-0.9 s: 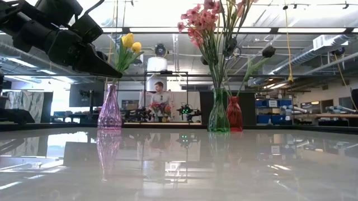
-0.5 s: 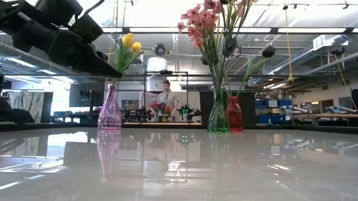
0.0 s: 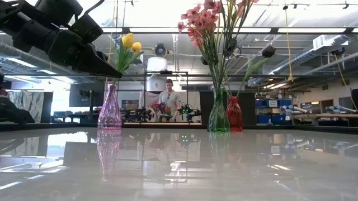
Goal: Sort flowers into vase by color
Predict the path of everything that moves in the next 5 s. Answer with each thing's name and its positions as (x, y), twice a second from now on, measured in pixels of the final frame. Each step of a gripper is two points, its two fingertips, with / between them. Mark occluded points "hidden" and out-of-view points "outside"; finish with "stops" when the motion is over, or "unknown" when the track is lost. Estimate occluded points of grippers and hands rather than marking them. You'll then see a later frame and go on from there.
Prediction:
robot's right gripper: outside outside outside outside outside outside outside outside outside/(286, 7) (311, 5)/(283, 31) (316, 29)/(284, 53)

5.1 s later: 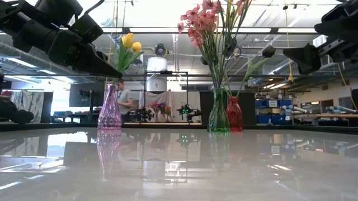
robot's left gripper: (122, 76)/(118, 74) (122, 76)/(118, 74) (122, 76)/(118, 74) (122, 76)/(118, 74) (107, 62)/(103, 59) (89, 51)/(84, 47) (90, 24)/(84, 17) (95, 43)/(90, 38) stops

